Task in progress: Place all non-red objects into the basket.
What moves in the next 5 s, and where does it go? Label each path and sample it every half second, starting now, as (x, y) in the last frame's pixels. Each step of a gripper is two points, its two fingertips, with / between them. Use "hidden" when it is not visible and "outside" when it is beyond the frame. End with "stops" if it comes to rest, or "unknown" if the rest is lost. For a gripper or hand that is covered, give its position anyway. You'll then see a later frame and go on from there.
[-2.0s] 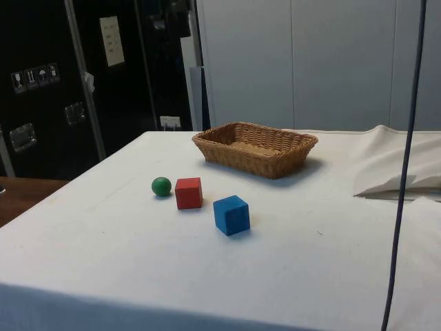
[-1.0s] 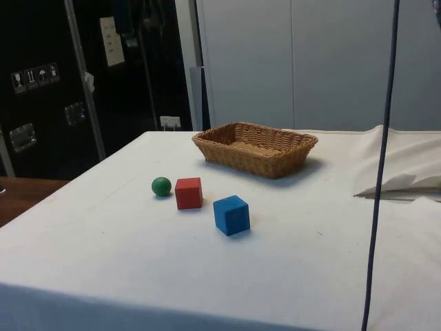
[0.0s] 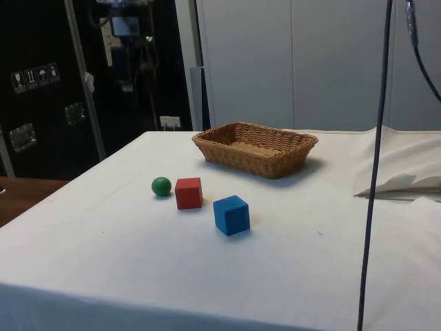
green ball: (161, 187) (161, 187) (161, 187) (161, 187) (161, 187) (161, 187) (161, 187) (161, 187) (162, 186) (163, 185) (162, 169)
black robot gripper: (130, 103)/(150, 91) (132, 123)/(151, 110) (139, 128)/(157, 115) (142, 144)/(159, 130) (145, 160)/(161, 145) (149, 174)/(164, 158) (150, 185)/(164, 169) (153, 190)/(166, 174) (154, 190)/(165, 176) (155, 190)/(165, 178) (155, 174)/(164, 163)

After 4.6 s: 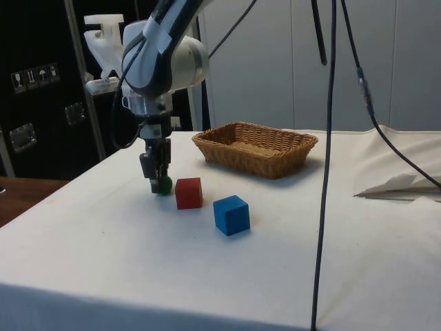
green ball: (163, 185) (162, 165) (162, 145) (174, 132) (189, 122) (203, 112) (218, 111) (227, 113) (234, 119) (238, 130) (241, 144)
black robot gripper: (156, 190)/(165, 179) (155, 170)/(164, 159) (155, 150)/(164, 140) (167, 138)/(176, 128) (182, 127)/(190, 118) (197, 117)/(205, 108) (213, 115)/(220, 107) (222, 117)/(228, 109) (229, 122)/(235, 115) (234, 134)/(239, 126) (233, 139)/(239, 130)

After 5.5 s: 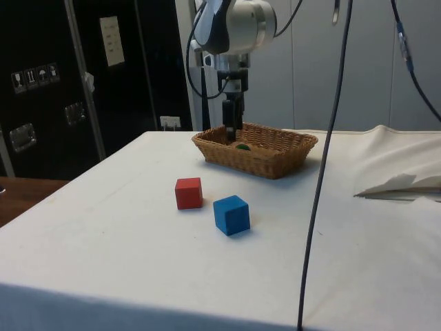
black robot gripper: (232, 139)/(239, 128) (229, 120)/(237, 112) (229, 101)/(236, 94) (227, 87)/(234, 81) (227, 77)/(232, 72) (220, 76)/(224, 70) (218, 76)/(219, 70) (216, 78)/(214, 72) (216, 91)/(209, 84) (220, 114)/(209, 104) (223, 143)/(208, 131)

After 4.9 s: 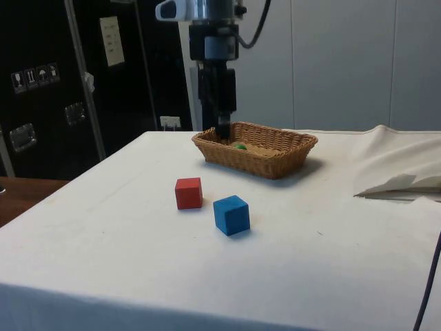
blue cube: (232, 215) (232, 215) (232, 215) (232, 215) (232, 215) (232, 215) (232, 215) (232, 215) (232, 215) (231, 215) (229, 199)
black robot gripper: (223, 137)/(208, 125) (223, 166)/(207, 151) (227, 184)/(210, 167) (233, 196)/(215, 179) (237, 209)/(217, 191) (240, 217)/(219, 198) (241, 222)/(219, 203) (241, 221)/(219, 201) (241, 221)/(220, 202) (238, 221)/(222, 205) (236, 206)/(222, 191)

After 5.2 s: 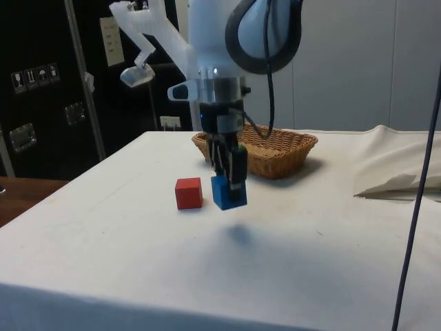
blue cube: (229, 191) (225, 165) (221, 148) (223, 143) (225, 141) (228, 138) (231, 132) (235, 128) (239, 126) (241, 124) (243, 121)
black robot gripper: (235, 198)/(222, 183) (229, 171)/(220, 158) (225, 153)/(218, 141) (225, 149)/(220, 138) (227, 146)/(224, 135) (227, 143)/(227, 132) (230, 137)/(232, 127) (232, 133)/(237, 124) (236, 131)/(242, 122) (237, 128)/(245, 119) (239, 126)/(248, 117)

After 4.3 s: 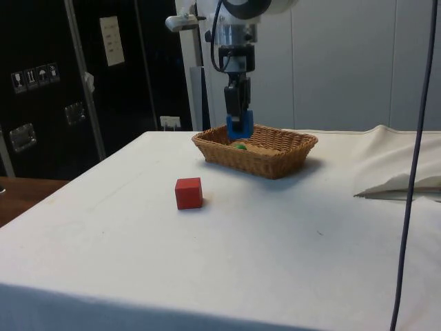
blue cube: (240, 125) (242, 122) (245, 119) (248, 118) (254, 121) (263, 134) (264, 143) (263, 148) stops
black robot gripper: (236, 129)/(244, 120) (238, 126)/(247, 118) (240, 124)/(249, 116) (243, 123)/(253, 114) (248, 126)/(259, 118) (256, 139)/(269, 130) (256, 148)/(270, 139) (253, 149)/(273, 137) (248, 141)/(270, 131) (237, 123)/(260, 114) (226, 106)/(249, 99)

